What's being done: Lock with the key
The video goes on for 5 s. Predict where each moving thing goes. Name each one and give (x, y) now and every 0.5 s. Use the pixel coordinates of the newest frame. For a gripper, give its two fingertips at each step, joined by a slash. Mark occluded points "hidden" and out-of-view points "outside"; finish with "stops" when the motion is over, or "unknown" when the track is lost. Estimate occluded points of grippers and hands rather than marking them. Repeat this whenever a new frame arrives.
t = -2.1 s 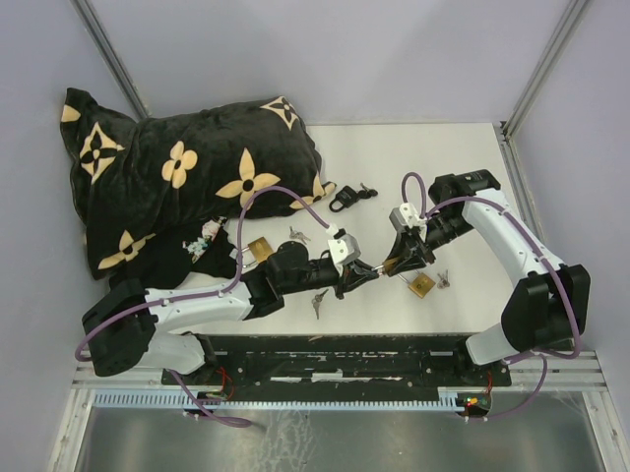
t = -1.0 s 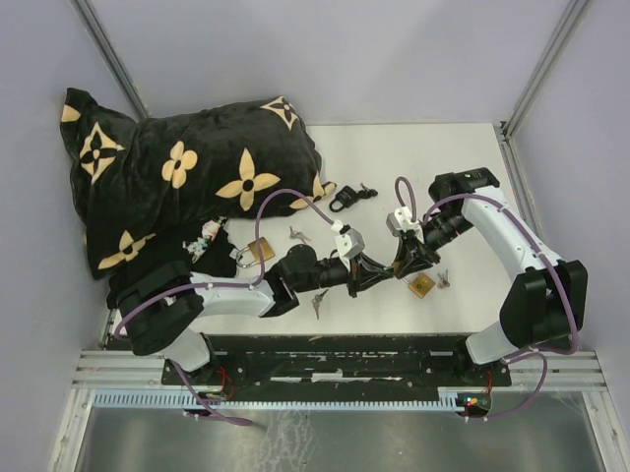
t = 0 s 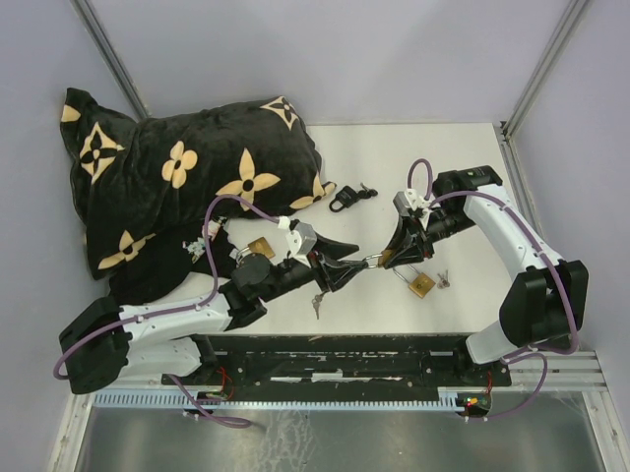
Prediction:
brass padlock with steel shackle: (381, 260) (380, 260) (381, 259) (383, 258) (385, 258) (385, 259) (391, 262) (399, 266) (404, 267) (402, 263) (405, 252)
robot's left gripper: (359, 247)/(367, 261) (358, 255)/(365, 269) (365, 256)/(369, 265) (370, 261)/(370, 261) (375, 261)/(375, 261) (374, 261)/(374, 261) (383, 266)/(383, 266) (391, 269)/(391, 269) (399, 280)/(399, 280) (397, 275)/(397, 275) (369, 264)/(375, 278)
robot's right gripper: (383, 264)/(381, 258) (383, 264)/(381, 258) (383, 264)/(381, 258) (384, 263)/(382, 257) (387, 265)/(385, 258) (384, 265)/(382, 259) (391, 267)/(388, 261) (399, 273)/(397, 267) (403, 276)/(402, 271) (383, 257)/(380, 251) (386, 248)/(384, 243)

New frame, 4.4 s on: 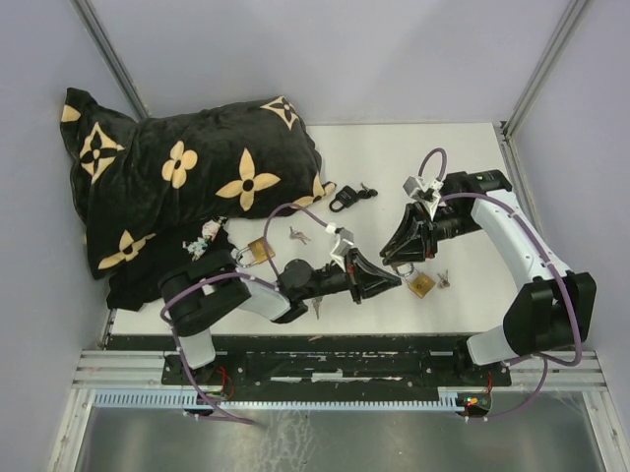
brass padlock with steel shackle: (402, 265) (404, 254) (407, 243) (408, 245) (407, 250) (408, 254) (409, 256) (398, 261) (384, 266) (381, 276) (381, 286)
robot's left gripper: (401, 279)/(401, 279) (370, 265)/(375, 277) (389, 246)/(397, 263) (415, 245)/(418, 252) (412, 254)/(413, 255) (407, 256)/(410, 263) (415, 262)/(415, 262) (395, 261)/(395, 261) (389, 272)/(389, 272) (370, 297)/(370, 297) (368, 299)/(368, 299)
robot's right gripper: (382, 259)/(380, 253) (386, 248)/(384, 242) (389, 241)/(387, 235) (390, 242)/(388, 236) (389, 247)/(387, 241) (391, 249)/(389, 243) (391, 251)/(389, 246) (392, 251)/(391, 223) (402, 261)/(398, 219) (407, 293)/(395, 251) (409, 303)/(399, 259)

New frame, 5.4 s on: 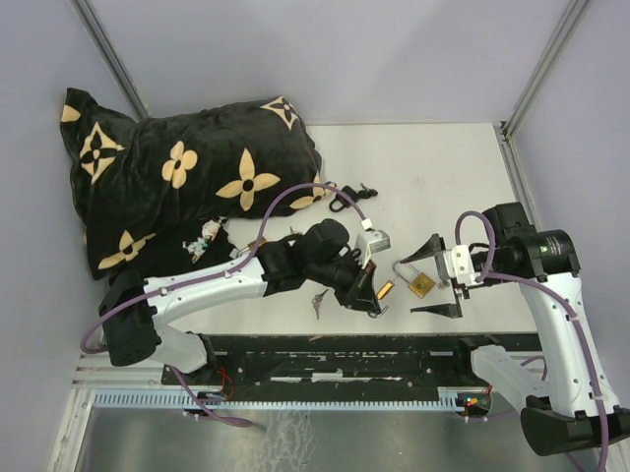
brass padlock with steel shackle: (383, 295) (390, 293) (397, 290) (400, 288) (396, 275) (397, 252) (397, 246) (398, 248) (398, 253) (396, 262) (393, 263)
robot's left gripper: (379, 310)/(379, 310) (386, 308)/(386, 308) (393, 301)/(393, 301) (391, 293)/(392, 296) (362, 256)/(375, 288) (355, 230)/(369, 254) (379, 244)/(385, 259) (384, 256)/(384, 256) (379, 254)/(379, 254) (383, 262)/(383, 262) (382, 264)/(382, 264)
robot's right gripper: (410, 307)/(400, 262) (406, 306)/(397, 271) (398, 294)/(393, 282) (397, 290)/(395, 282) (397, 273)/(395, 265) (397, 248)/(396, 240) (398, 248)/(396, 240) (398, 250)/(397, 242) (403, 269)/(399, 241) (403, 270)/(399, 251) (396, 272)/(395, 267)

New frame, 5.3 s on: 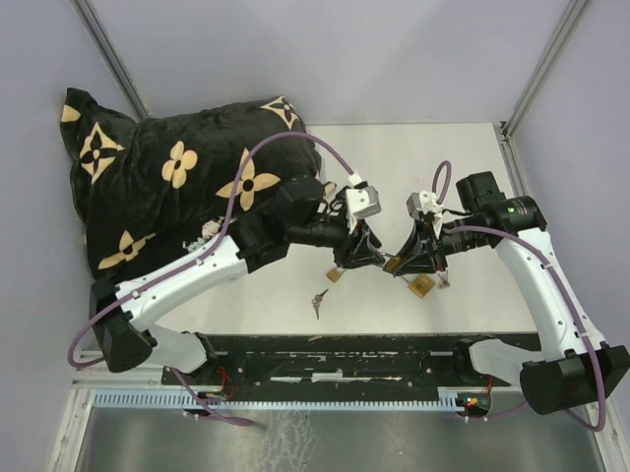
brass padlock with steel shackle: (391, 263) (392, 265) (394, 267) (395, 266) (395, 266) (395, 267) (393, 279) (391, 296) stops
robot's left gripper: (381, 246)/(384, 260) (345, 253)/(354, 276) (374, 241)/(381, 266) (388, 261)/(390, 271) (389, 268)/(389, 268) (389, 266)/(389, 269) (388, 274)/(388, 274) (387, 290)/(387, 290) (390, 294)/(390, 294) (390, 296)/(390, 296) (391, 287)/(392, 301)
robot's right gripper: (392, 268)/(391, 263) (392, 257)/(390, 250) (396, 274)/(394, 267) (396, 272)/(394, 265) (396, 274)/(394, 267) (396, 274)/(394, 267) (400, 290)/(395, 256) (403, 288)/(398, 264) (395, 296)/(392, 280) (390, 294)/(389, 289) (392, 294)/(392, 292)

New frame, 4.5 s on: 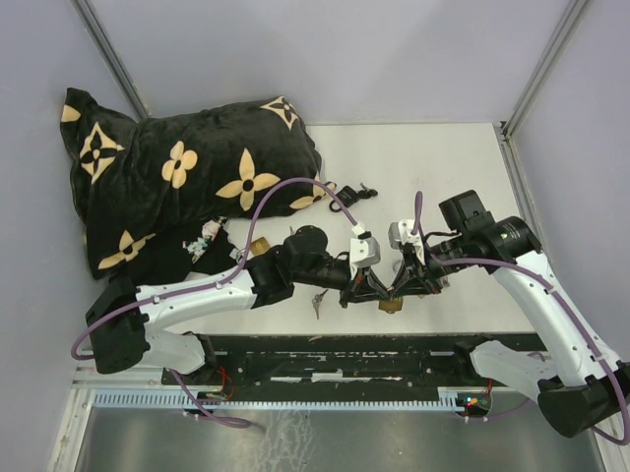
brass padlock with steel shackle: (391, 302) (393, 298) (395, 295) (397, 290) (398, 294) (398, 298) stops
robot's left gripper: (390, 297)/(390, 297) (389, 276)/(392, 301) (353, 269)/(363, 299) (374, 270)/(386, 307) (370, 279)/(378, 318) (376, 287)/(381, 324) (377, 286)/(384, 320) (378, 284)/(387, 318) (375, 279)/(386, 312) (379, 285)/(388, 317) (393, 289)/(398, 313)
robot's right gripper: (390, 293)/(390, 290) (394, 294)/(394, 293) (399, 290)/(399, 288) (400, 281)/(400, 279) (403, 286)/(403, 285) (402, 297)/(402, 295) (398, 292)/(398, 290) (397, 295)/(397, 293) (398, 299)/(398, 298) (398, 299)/(398, 297) (393, 295)/(393, 293)

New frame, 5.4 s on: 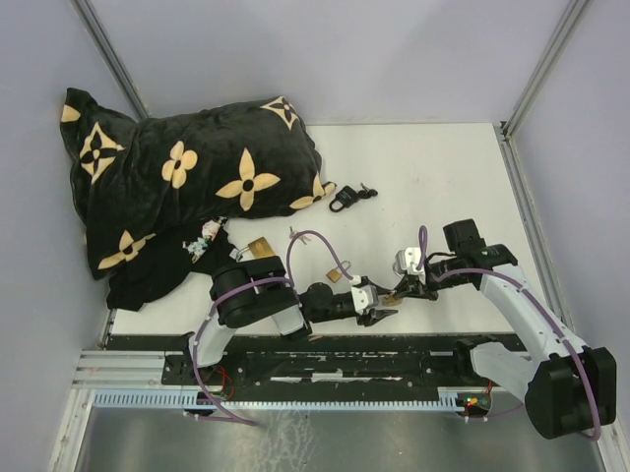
robot's left gripper: (394, 293)/(398, 310) (396, 299)/(397, 304) (396, 301)/(397, 307) (398, 303)/(399, 308) (401, 302)/(402, 307) (402, 303)/(403, 309) (402, 303)/(403, 309) (402, 300)/(404, 309) (398, 302)/(401, 312) (400, 301)/(402, 311) (403, 303)/(405, 309)
robot's right gripper: (393, 294)/(392, 292) (392, 294)/(392, 292) (397, 299)/(396, 298) (404, 305)/(402, 294) (406, 300)/(404, 290) (402, 300)/(401, 292) (402, 297)/(402, 297) stops

